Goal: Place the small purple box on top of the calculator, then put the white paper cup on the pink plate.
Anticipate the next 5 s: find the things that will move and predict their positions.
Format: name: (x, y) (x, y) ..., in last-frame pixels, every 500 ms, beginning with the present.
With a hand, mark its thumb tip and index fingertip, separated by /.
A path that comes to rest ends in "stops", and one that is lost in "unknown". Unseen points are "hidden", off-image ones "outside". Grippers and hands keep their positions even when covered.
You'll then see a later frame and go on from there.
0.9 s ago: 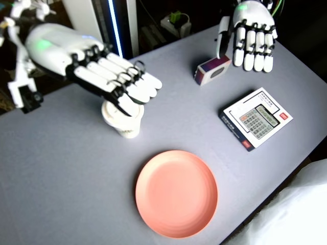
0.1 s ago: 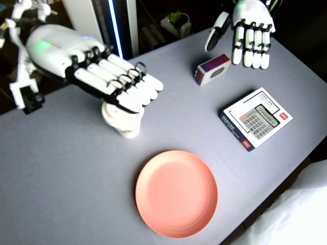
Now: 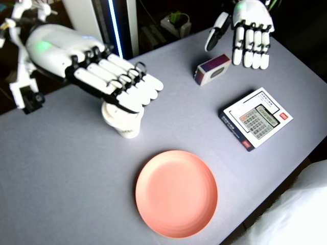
small purple box: (213, 69) (213, 69) (214, 70) (220, 66) (229, 67) (247, 87) (258, 103) (261, 106) (264, 109) stops
left robot hand: (122, 86)/(161, 87) (121, 88)/(159, 91) (121, 88)/(159, 92) (120, 89)/(159, 93) (121, 90)/(160, 94) (121, 91)/(159, 96) (120, 91)/(159, 96) (119, 89)/(158, 94) (119, 88)/(157, 91) (113, 86)/(147, 95) (117, 92)/(150, 108)
right robot hand: (207, 50)/(236, 64) (204, 61)/(221, 82) (208, 64)/(214, 84) (213, 59)/(220, 76) (222, 60)/(233, 74) (239, 81)/(255, 93) (246, 98)/(268, 108) (241, 87)/(278, 101) (236, 76)/(288, 94) (239, 58)/(293, 67) (244, 63)/(296, 67)

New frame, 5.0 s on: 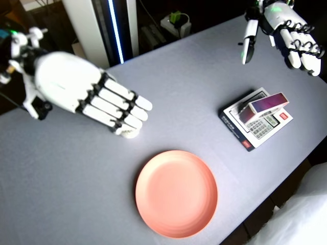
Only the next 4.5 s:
white paper cup: (124, 115) (124, 115) (124, 116) (129, 118) (157, 138) (174, 165) (177, 171) stops
left robot hand: (117, 92)/(150, 108) (117, 98)/(155, 114) (116, 103)/(147, 117) (120, 105)/(146, 117) (148, 124)/(178, 137) (165, 150)/(197, 168) (169, 154)/(211, 181) (170, 149)/(220, 184) (167, 127)/(212, 165) (163, 105)/(203, 146)
right robot hand: (244, 63)/(296, 67) (244, 64)/(296, 68) (245, 66)/(295, 69) (250, 68)/(294, 70) (248, 71)/(289, 74) (251, 71)/(293, 73) (253, 71)/(296, 72) (254, 70)/(297, 71) (253, 68)/(296, 67) (252, 65)/(295, 64)

